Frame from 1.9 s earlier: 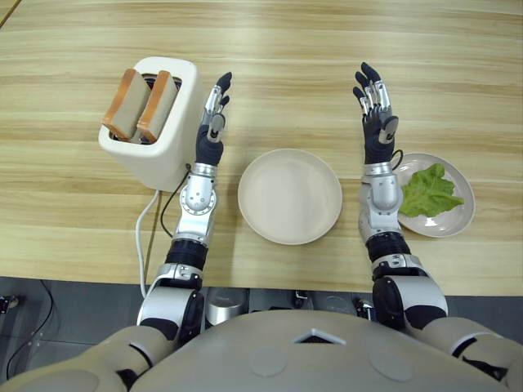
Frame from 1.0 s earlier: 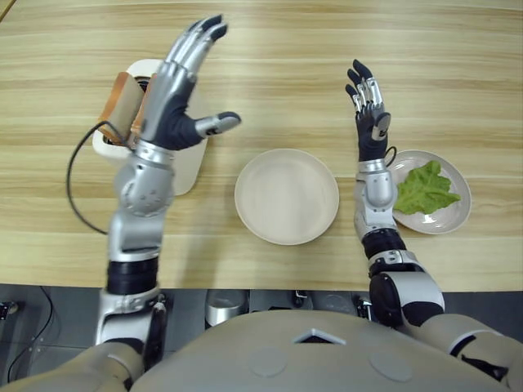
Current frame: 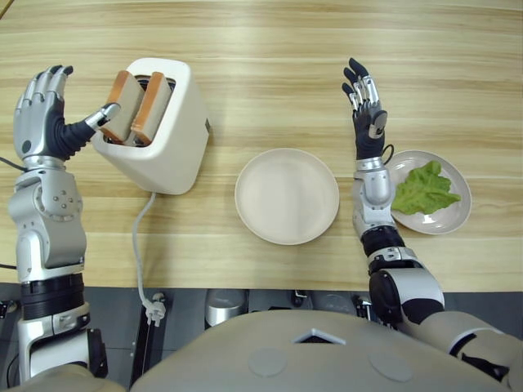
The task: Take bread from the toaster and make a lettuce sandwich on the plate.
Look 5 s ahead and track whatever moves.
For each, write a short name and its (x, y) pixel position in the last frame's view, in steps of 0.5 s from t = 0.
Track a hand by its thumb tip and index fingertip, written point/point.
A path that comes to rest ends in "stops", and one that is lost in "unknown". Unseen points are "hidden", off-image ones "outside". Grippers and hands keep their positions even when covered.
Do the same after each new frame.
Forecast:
bread slice: (121, 106) (127, 108) (129, 109) (132, 109) (125, 106) (124, 105) (123, 105) (123, 99) (76, 34) (208, 40) (270, 140)
left robot hand: (119, 106)/(71, 69) (107, 112)/(101, 99) (113, 114)/(100, 96) (119, 114)/(106, 96) (106, 104)/(89, 83) (112, 109)/(95, 88) (123, 118)/(108, 98) (124, 117)/(108, 97) (61, 30)/(44, 19) (184, 28)/(168, 3) (254, 126)/(248, 107)
right robot hand: (382, 114)/(351, 60) (382, 114)/(351, 59) (377, 115)/(348, 60) (375, 116)/(348, 60) (371, 120)/(345, 61) (370, 121)/(344, 61) (369, 121)/(343, 61) (367, 122)/(342, 64) (370, 119)/(346, 61) (434, 122)/(429, 47) (481, 128)/(492, 61)

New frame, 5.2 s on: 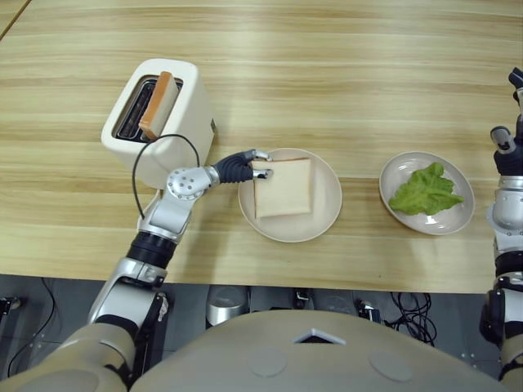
bread slice: (283, 188) (299, 195) (294, 194) stops
green lettuce leaf: (427, 191) (427, 191) (426, 191) (424, 187) (427, 180) (428, 181) (428, 176) (419, 163) (375, 142) (326, 139) (289, 165)
small glossy dish: (427, 194) (427, 194) (427, 193) (425, 190) (426, 187) (427, 186) stops
left robot hand: (272, 173)/(271, 158) (290, 180)/(290, 167) (271, 128)/(268, 99) (269, 132)/(266, 104) (268, 135)/(265, 109) (267, 135)/(264, 109) (266, 134)/(262, 109) (264, 131)/(260, 105) (255, 122)/(251, 93) (248, 114)/(244, 82) (244, 111)/(240, 77)
right robot hand: (497, 131)/(514, 70) (467, 137)/(485, 78) (424, 180)/(445, 126) (413, 210)/(422, 167) (428, 202)/(431, 180) (431, 202)/(431, 183) (432, 195)/(432, 177) (425, 179)/(426, 162) (390, 158)/(389, 138) (348, 152)/(341, 133) (309, 174)/(300, 160)

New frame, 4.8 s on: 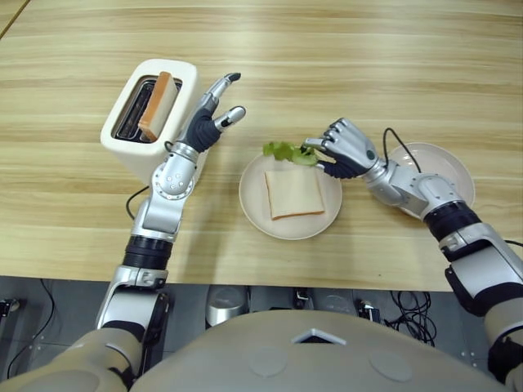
bread slice: (158, 107) (158, 107) (158, 107) (158, 107) (158, 107) (158, 107) (158, 106) (153, 104) (150, 101) (105, 24) (216, 104)
green lettuce leaf: (291, 154) (285, 182) (293, 188) (289, 193) stops
left robot hand: (244, 110)/(240, 75) (243, 111)/(239, 80) (242, 111)/(239, 81) (242, 115)/(240, 85) (243, 118)/(239, 82) (198, 98)/(159, 7) (172, 103)/(128, 56) (158, 116)/(136, 93) (151, 111)/(134, 89) (95, 23)/(72, 2) (209, 87)/(204, 73)
right robot hand: (315, 164)/(303, 147) (299, 188)/(294, 179) (311, 202)/(303, 191) (313, 212)/(295, 179) (319, 210)/(294, 158) (333, 180)/(319, 118) (336, 174)/(326, 109) (334, 178)/(323, 115) (333, 180)/(321, 117) (331, 180)/(320, 116) (337, 182)/(323, 110)

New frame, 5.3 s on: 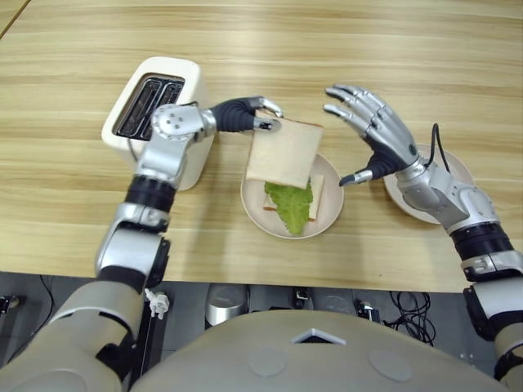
bread slice: (293, 194) (296, 194) (296, 194) (296, 194) (297, 195) (302, 201) (303, 199) (305, 201) (303, 195) (295, 171) (294, 144)
bread slice: (284, 151) (295, 170) (298, 175) (301, 180) (299, 183) (303, 191) (303, 186) (305, 185) (303, 179) (295, 156) (294, 129)
green lettuce leaf: (289, 196) (292, 197) (292, 197) (292, 197) (292, 194) (298, 202) (297, 201) (298, 201) (296, 195) (288, 170) (287, 142)
large beige plate: (293, 193) (295, 193) (295, 193) (295, 193) (296, 194) (300, 199) (300, 196) (301, 196) (299, 190) (293, 164) (292, 136)
small glossy dish: (429, 184) (433, 186) (433, 186) (433, 186) (434, 188) (435, 191) (436, 191) (438, 191) (435, 189) stops
left robot hand: (278, 125)/(283, 115) (293, 142)/(297, 135) (295, 149)/(298, 142) (298, 157)/(299, 149) (294, 155)/(294, 147) (296, 128)/(294, 118) (277, 99)/(274, 78) (255, 200)/(261, 186) (249, 255)/(256, 246) (268, 221)/(275, 211) (261, 179)/(266, 169)
right robot hand: (341, 183)/(324, 107) (320, 243)/(276, 185) (319, 245)/(277, 190) (317, 246)/(279, 195) (315, 240)/(282, 197) (316, 238)/(286, 202) (319, 225)/(295, 192) (347, 213)/(338, 200) (348, 271)/(337, 264) (324, 227)/(314, 218) (316, 192)/(308, 184)

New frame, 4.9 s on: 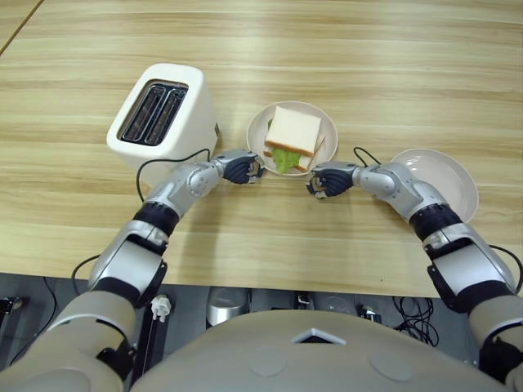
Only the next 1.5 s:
bread slice: (293, 146) (295, 134) (295, 128) (296, 122)
bread slice: (293, 131) (295, 118) (296, 113) (297, 107)
green lettuce leaf: (287, 145) (288, 131) (289, 125) (290, 119)
large beige plate: (292, 139) (293, 127) (294, 121) (295, 115)
left robot hand: (257, 179)/(262, 169) (276, 177)/(281, 167) (284, 162)/(297, 133) (292, 147)/(312, 98)
right robot hand: (317, 195)/(309, 187) (312, 180)/(306, 171) (334, 167)/(311, 136) (355, 155)/(317, 101)

